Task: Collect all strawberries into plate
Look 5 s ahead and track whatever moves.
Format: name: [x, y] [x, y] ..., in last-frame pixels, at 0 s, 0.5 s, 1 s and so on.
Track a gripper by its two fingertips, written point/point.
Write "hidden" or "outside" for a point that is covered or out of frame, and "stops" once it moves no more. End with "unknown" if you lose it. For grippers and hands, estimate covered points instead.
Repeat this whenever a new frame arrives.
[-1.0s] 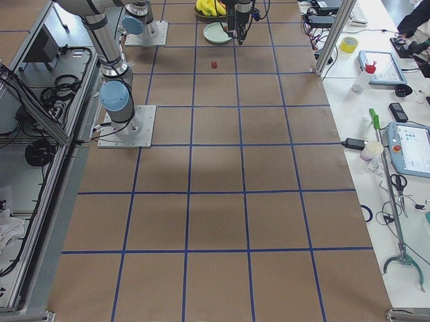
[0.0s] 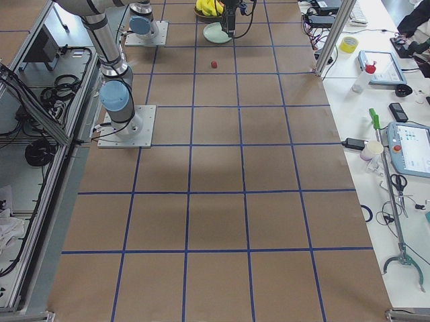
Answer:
red strawberry: [214, 64] [214, 64] [214, 64] [214, 64] [214, 64] [214, 64] [214, 64] [214, 64] [216, 50] [219, 36] [216, 30]
robot's left gripper: [217, 30]/[217, 33] [220, 24]/[222, 31] [228, 25]/[229, 33] [223, 43]/[222, 50] [219, 55]/[216, 61] [218, 59]/[215, 66] [216, 62]/[214, 68] [218, 63]/[216, 65] [228, 43]/[228, 45] [226, 29]/[225, 31] [222, 28]/[220, 31]

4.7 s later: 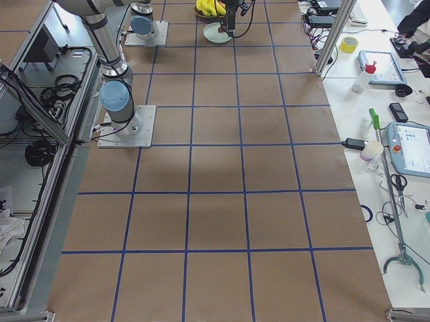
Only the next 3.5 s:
red strawberry: [220, 30] [213, 30] stops
robot's left gripper: [222, 30]/[221, 32] [225, 23]/[223, 28] [233, 8]/[232, 17] outside outside outside outside outside

